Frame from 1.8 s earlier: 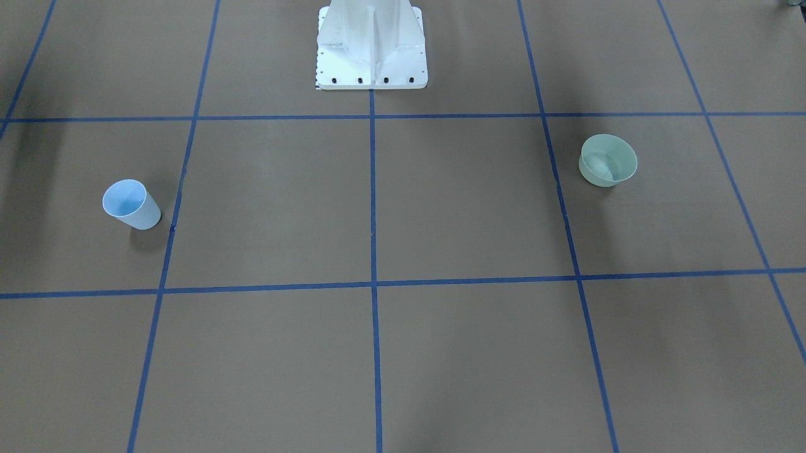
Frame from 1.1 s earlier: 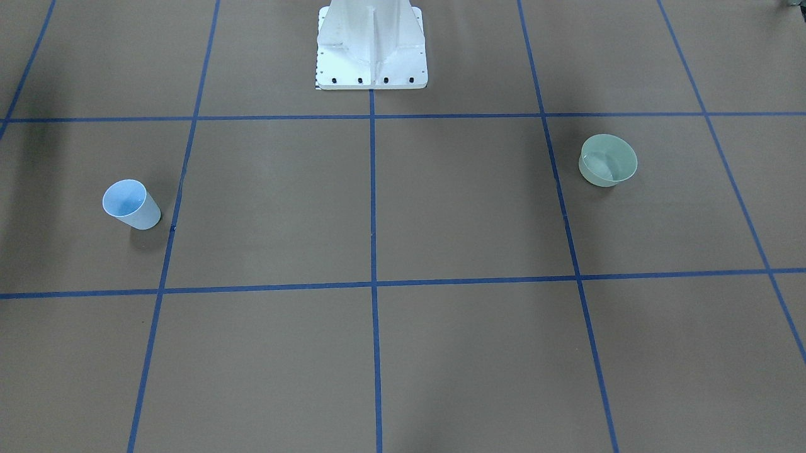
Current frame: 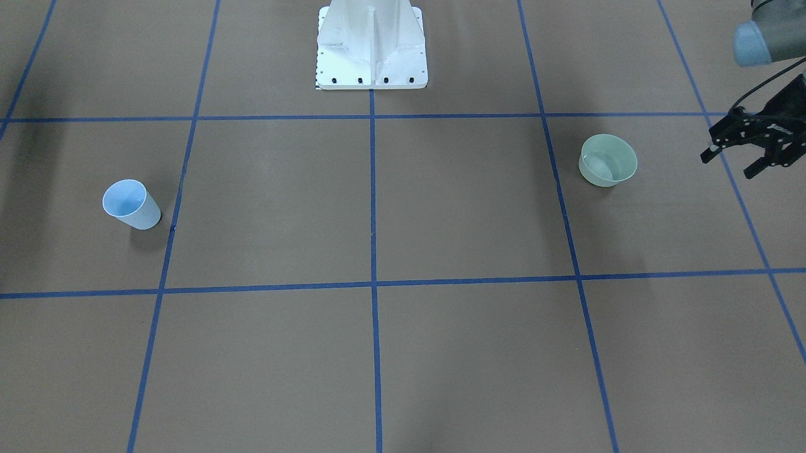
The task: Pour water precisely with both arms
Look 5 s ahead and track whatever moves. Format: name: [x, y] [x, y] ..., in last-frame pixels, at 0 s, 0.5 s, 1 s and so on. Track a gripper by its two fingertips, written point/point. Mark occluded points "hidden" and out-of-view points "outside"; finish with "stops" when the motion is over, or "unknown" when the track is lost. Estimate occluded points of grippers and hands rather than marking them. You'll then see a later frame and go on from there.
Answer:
mint green bowl: [608, 160] [608, 160] [608, 160] [572, 165] [522, 172] [472, 179] [434, 189] [398, 200] [374, 206] stops
robot's left gripper: [744, 176]/[704, 161] [663, 173]/[626, 162] [644, 169]/[613, 161] [620, 165]/[617, 164] [585, 155]/[585, 155] [507, 183]/[506, 183] [419, 207]/[418, 207] [402, 209]/[400, 209] [409, 215]/[385, 207] [465, 208]/[420, 194] [606, 214]/[559, 197]

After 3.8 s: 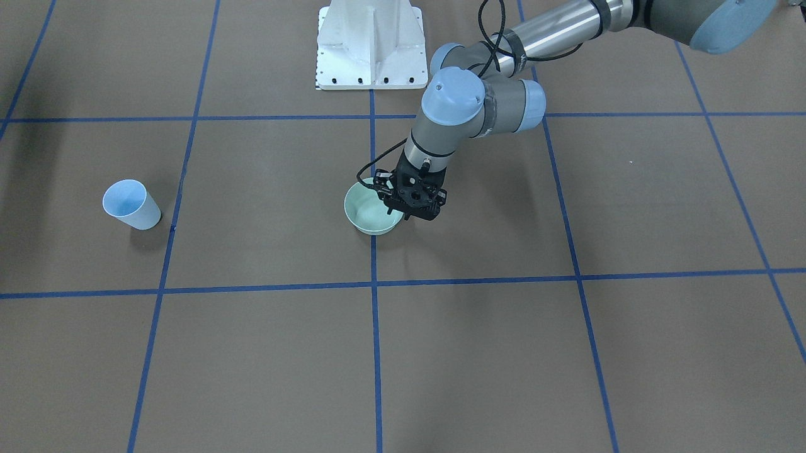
robot's left gripper: [403, 214]/[392, 211] [437, 212]/[394, 198] [550, 208]/[504, 192] [730, 218]/[677, 199] outside/[803, 178] outside stops
robot's right gripper: outside outside outside outside [47, 179]/outside [130, 191]/[81, 184] [156, 192]/[110, 181] [157, 189]/[112, 175] [156, 194]/[113, 177] [156, 201]/[115, 185] [153, 208]/[113, 191]

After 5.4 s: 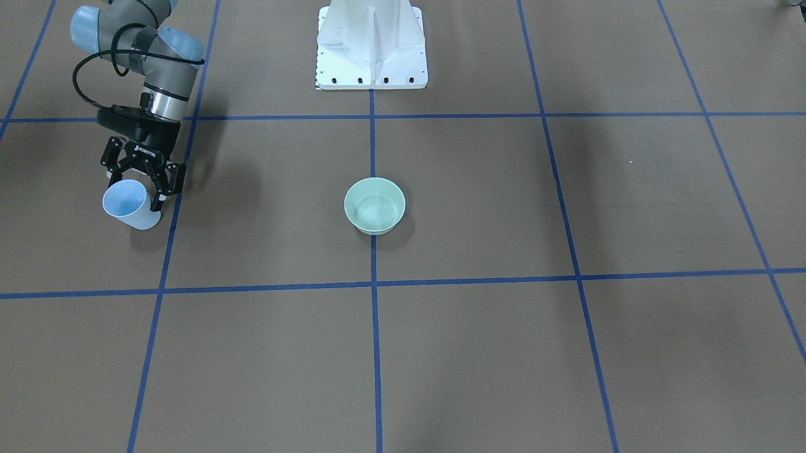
light blue cup: [132, 205] [124, 208] [117, 211] [147, 208] [192, 204] [236, 199] [287, 176] [324, 163] [339, 164] stops
robot's right gripper: [156, 213]/[116, 196] [149, 219]/[109, 201] [134, 224]/[104, 210] [134, 234]/[103, 220] [182, 238]/[147, 227] [254, 214]/[215, 216] [305, 180]/[274, 195] [340, 159]/[317, 180] [346, 163]/[323, 183] [342, 157]/[318, 175] [344, 157]/[319, 173]

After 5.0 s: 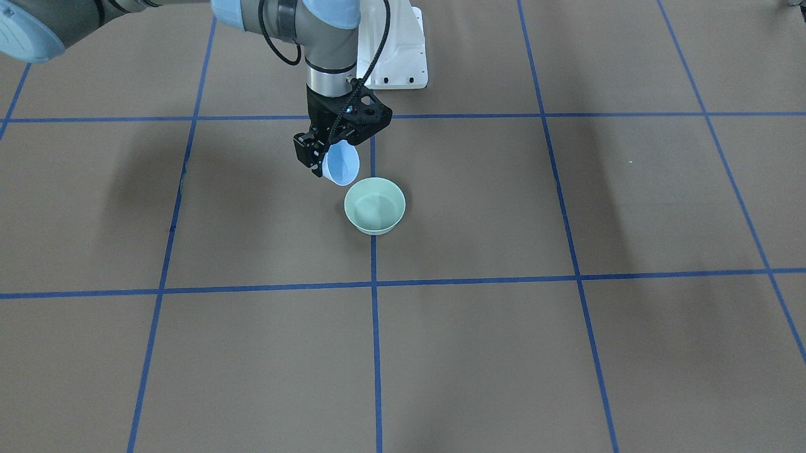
light blue cup: [339, 162] [348, 168] [355, 167] [360, 155] [362, 145] [358, 143] [351, 150] [343, 163] [320, 175] [262, 188] [174, 207]
robot's right gripper: [343, 155]/[318, 172] [353, 166]/[329, 182] [358, 160]/[334, 175] [360, 148]/[336, 161] [365, 139]/[342, 151] [360, 137]/[337, 149] [365, 142]/[342, 154] [354, 163]/[326, 177] [329, 166]/[295, 181] [292, 191]/[253, 203] [203, 216]/[163, 222]

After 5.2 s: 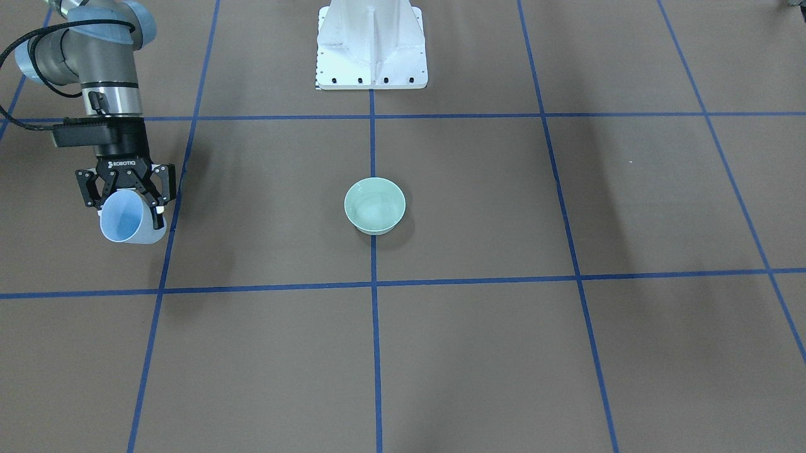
light blue cup: [131, 216] [110, 225] [90, 233] [69, 241] stops
robot's left gripper: outside outside outside outside outside outside outside outside [781, 209]/[729, 194] [664, 219]/[616, 203] [534, 211]/[490, 201]
robot's right gripper: [161, 228]/[121, 231] [109, 247]/[71, 249] [88, 250]/[46, 250] [94, 243]/[40, 245] [85, 242]/[29, 246] [42, 262]/outside outside outside outside outside outside

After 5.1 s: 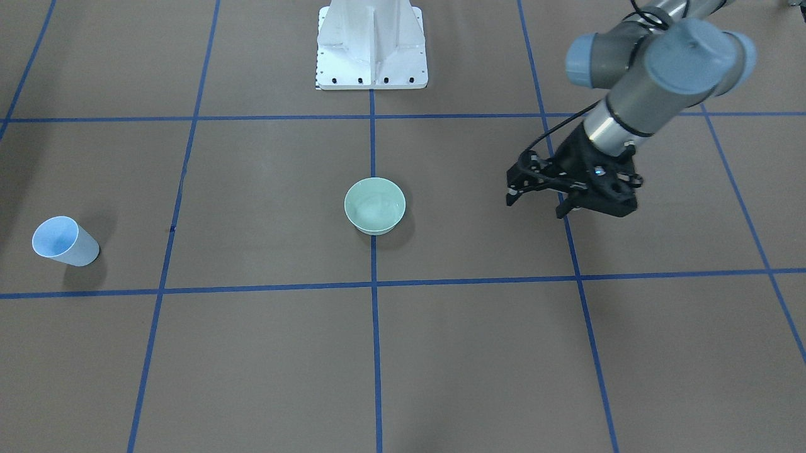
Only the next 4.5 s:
mint green bowl: [374, 206] [372, 206] [370, 206] [368, 206] [385, 193] [420, 181] [523, 182] [569, 187] [598, 194] [627, 200]
robot's left gripper: [512, 209]/[468, 200] [443, 203]/[400, 199] [424, 203]/[387, 201] [402, 205]/[387, 204] [396, 203]/[395, 203] [447, 183]/[446, 183] [558, 189]/[557, 189] [638, 190]/[637, 189] [653, 208]/[652, 208] [665, 215]/[657, 211]

